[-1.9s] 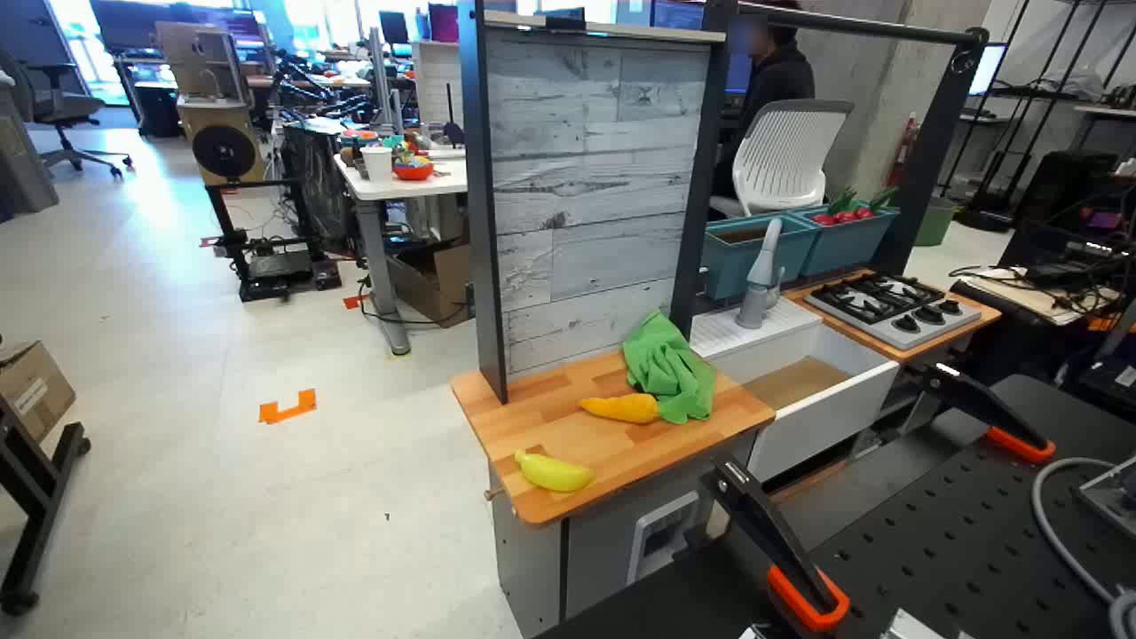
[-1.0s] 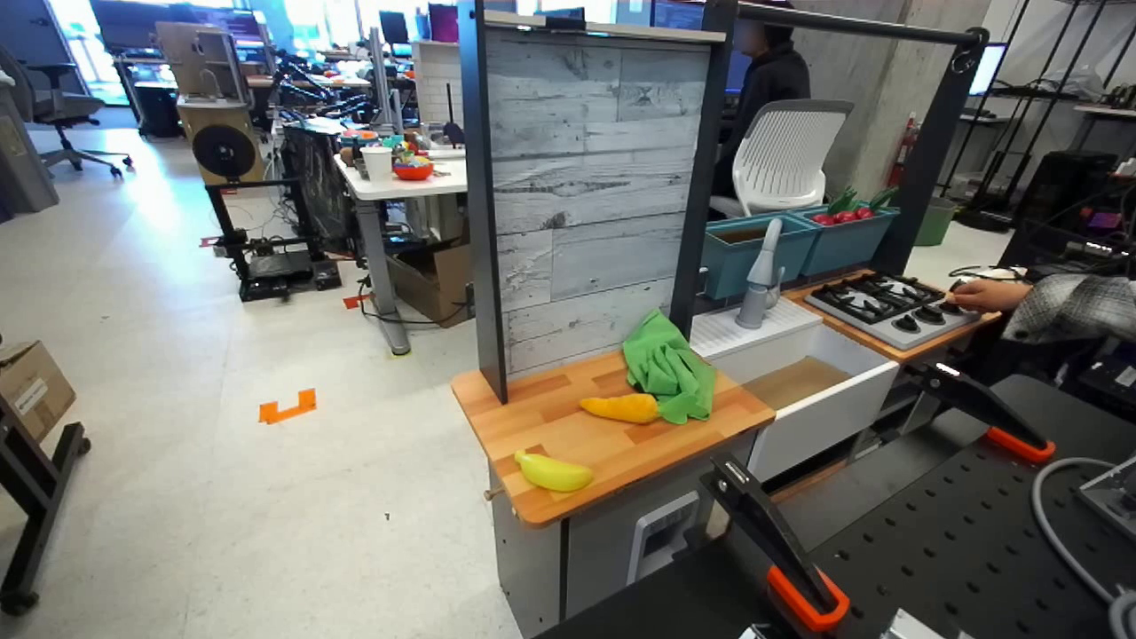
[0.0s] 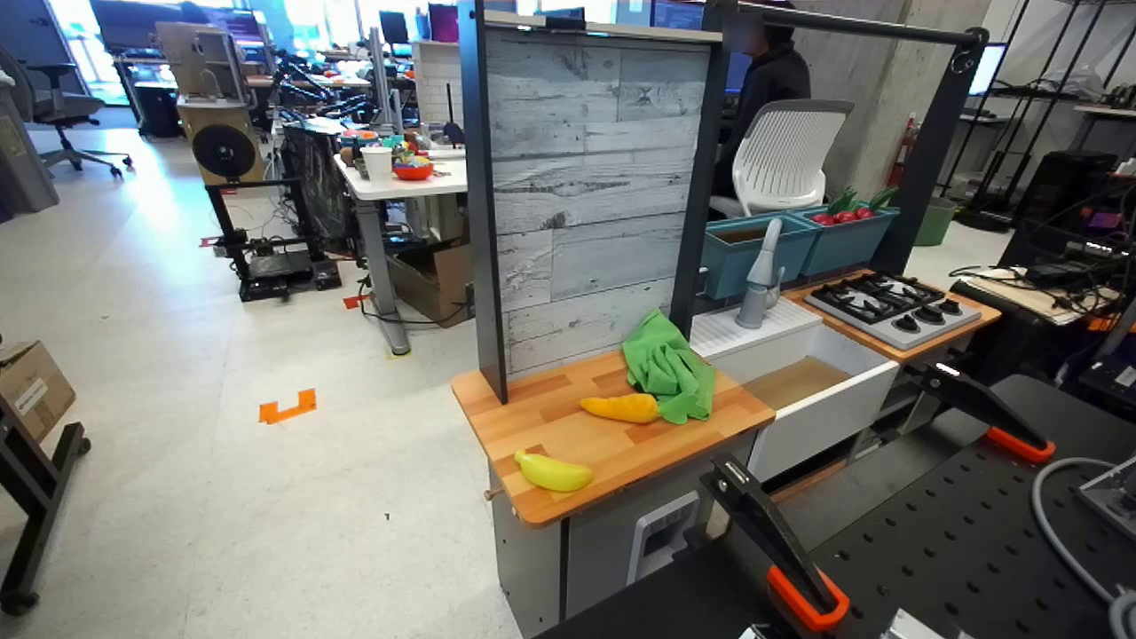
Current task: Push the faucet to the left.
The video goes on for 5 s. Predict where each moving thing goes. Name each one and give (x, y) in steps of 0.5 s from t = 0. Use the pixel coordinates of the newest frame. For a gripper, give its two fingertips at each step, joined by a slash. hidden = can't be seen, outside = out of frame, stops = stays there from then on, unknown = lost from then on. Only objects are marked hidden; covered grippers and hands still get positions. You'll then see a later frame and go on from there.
gripper: outside outside outside outside (795, 40)/(699, 31) (770, 111)/(692, 102) (774, 165)/(707, 152) (789, 199)/(728, 185) (795, 219)/(737, 207) (803, 236)/(747, 224) (805, 252)/(751, 241)

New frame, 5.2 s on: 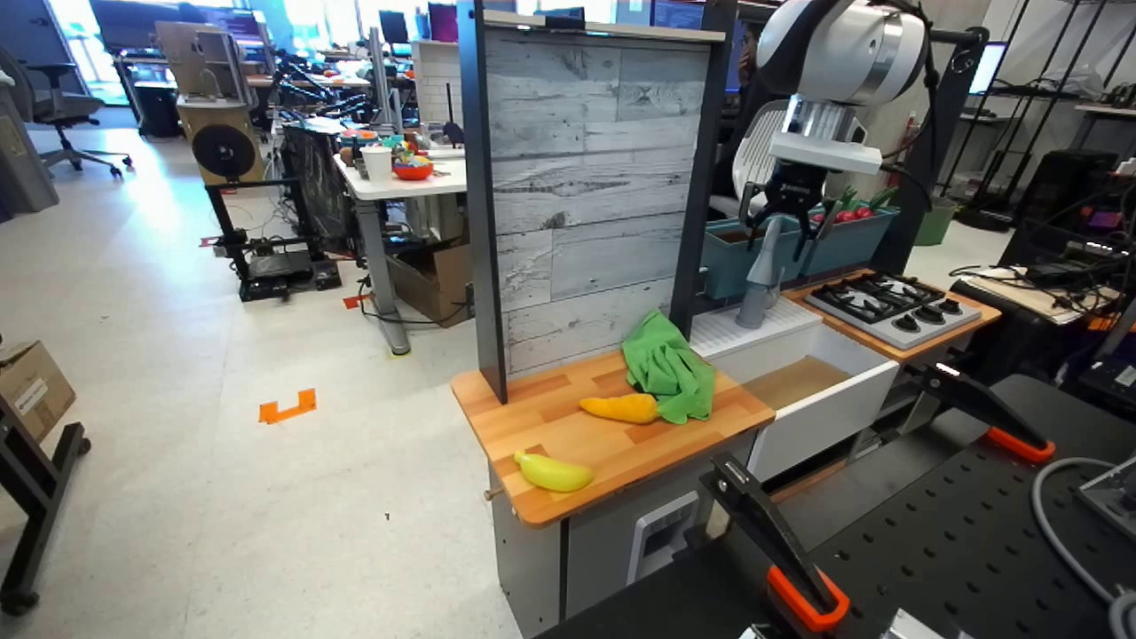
gripper: (794, 260)/(750, 251) (770, 267)/(752, 264) (772, 266)/(755, 263) (779, 267)/(761, 264) (783, 267)/(765, 264) (784, 267)/(767, 264) (784, 267)/(766, 264) (782, 267)/(764, 264) (779, 267)/(761, 264) (768, 265)/(750, 261) (763, 263)/(746, 259)

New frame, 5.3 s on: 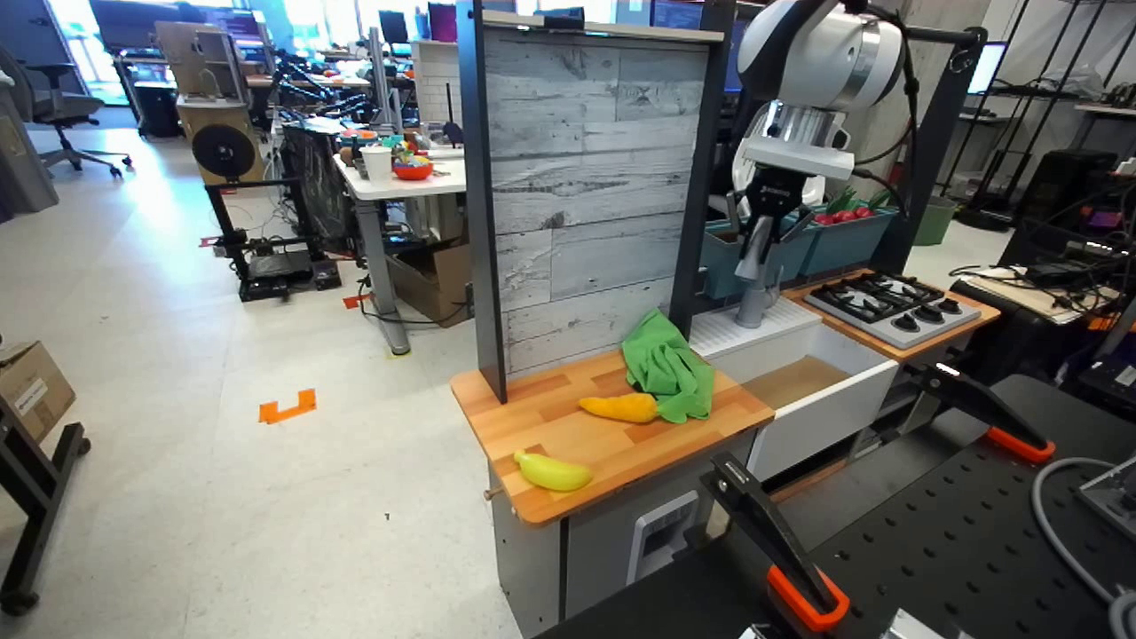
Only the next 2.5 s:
gripper: (761, 262)/(743, 258) (742, 246)/(725, 241) (726, 223)/(695, 212) (744, 221)/(695, 204) (754, 226)/(704, 210) (791, 217)/(740, 202)

